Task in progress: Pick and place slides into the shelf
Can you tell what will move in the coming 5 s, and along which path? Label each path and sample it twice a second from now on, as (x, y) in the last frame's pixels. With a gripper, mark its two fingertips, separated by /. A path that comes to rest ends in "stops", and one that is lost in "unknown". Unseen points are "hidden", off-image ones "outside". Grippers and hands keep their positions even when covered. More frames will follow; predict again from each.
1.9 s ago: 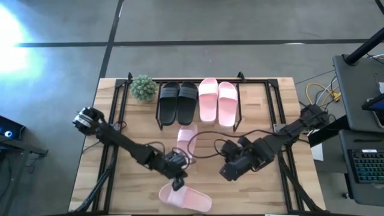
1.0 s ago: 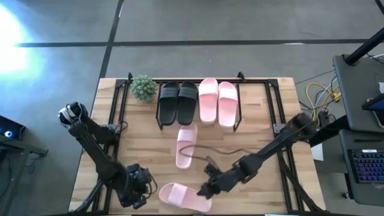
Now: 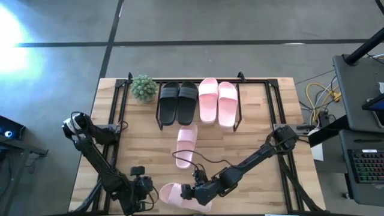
pale pink slide sandal: (185, 197) (185, 197) (185, 197) (185, 195) (208, 192) (232, 166) (226, 161) stops
robot's left gripper: (150, 188)/(150, 192) (151, 186)/(151, 191) (158, 185)/(158, 189) (163, 185)/(163, 189) (161, 186)/(161, 191) stops
robot's right gripper: (181, 195)/(187, 195) (181, 190)/(186, 190) (180, 194)/(184, 193) (180, 191)/(181, 191) (202, 186)/(202, 186) (225, 161)/(225, 161) (218, 162)/(222, 162) (233, 174)/(240, 170) (234, 173)/(234, 172) (212, 166)/(212, 165) (207, 171)/(208, 171)

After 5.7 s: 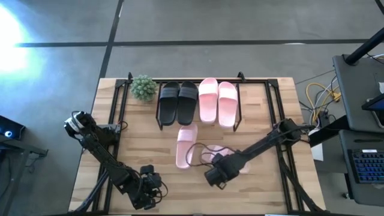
pale pink slide sandal: (226, 159) (224, 154) (222, 149) (220, 148) (219, 148) (207, 143) stops
pale pink slide sandal: (186, 145) (186, 145) (186, 145) (186, 145) (186, 145) (186, 145) (186, 145) (186, 145) (186, 141) (182, 126) (181, 124)
robot's left gripper: (161, 187)/(162, 191) (161, 187)/(162, 191) (162, 187)/(163, 191) (166, 171)/(167, 175) (165, 158)/(167, 161) (167, 158)/(169, 162) (176, 172)/(176, 176) (176, 177)/(176, 181) (184, 164)/(185, 168) (181, 147)/(183, 150) (171, 171)/(172, 175)
robot's right gripper: (232, 172)/(232, 172) (213, 150)/(213, 150) (238, 160)/(238, 160) (242, 160)/(242, 160) (232, 155)/(232, 155) (216, 146)/(216, 146) (226, 171)/(226, 171) (211, 177)/(211, 176) (205, 175)/(205, 175) (203, 171)/(203, 171) (200, 176)/(201, 176)

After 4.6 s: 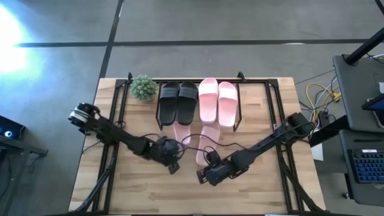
pale pink slide sandal: (208, 143) (208, 143) (209, 134) (210, 125) (211, 118) stops
pale pink slide sandal: (181, 124) (181, 124) (181, 124) (181, 124) (182, 123) (185, 123) (188, 122) (190, 122) (191, 121) (191, 120) (191, 116)
black slide sandal: (169, 103) (169, 103) (169, 103) (169, 103) (169, 103) (173, 100) (175, 98) stops
robot's left gripper: (180, 152)/(182, 155) (169, 173)/(169, 177) (167, 174)/(168, 178) (167, 173)/(168, 177) (168, 138)/(171, 141) (174, 128)/(177, 130) (183, 124)/(186, 126) (172, 138)/(175, 141) (158, 158)/(160, 162) (156, 162)/(157, 167) (156, 163)/(158, 167)
robot's right gripper: (204, 173)/(204, 173) (199, 176)/(199, 176) (207, 154)/(207, 154) (205, 149)/(205, 149) (211, 169)/(211, 169) (216, 166)/(216, 166) (218, 164)/(218, 164) (204, 170)/(204, 170) (191, 157)/(191, 157) (188, 145)/(188, 145) (188, 144)/(188, 144)

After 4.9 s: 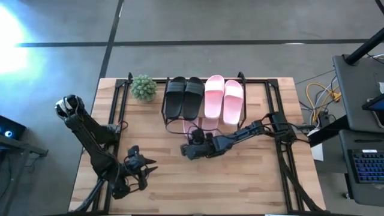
robot's left gripper: (156, 162)/(157, 167) (158, 156)/(159, 159) (160, 122)/(160, 122) (155, 116)/(155, 116) (139, 114)/(139, 114) (141, 110)/(141, 110) (144, 112)/(144, 112) (147, 113)/(147, 113) stops
robot's right gripper: (188, 139)/(188, 139) (195, 166)/(195, 166) (202, 140)/(202, 140) (228, 120)/(228, 120) (245, 115)/(245, 115) (245, 119)/(245, 119) (242, 123)/(242, 123) stops

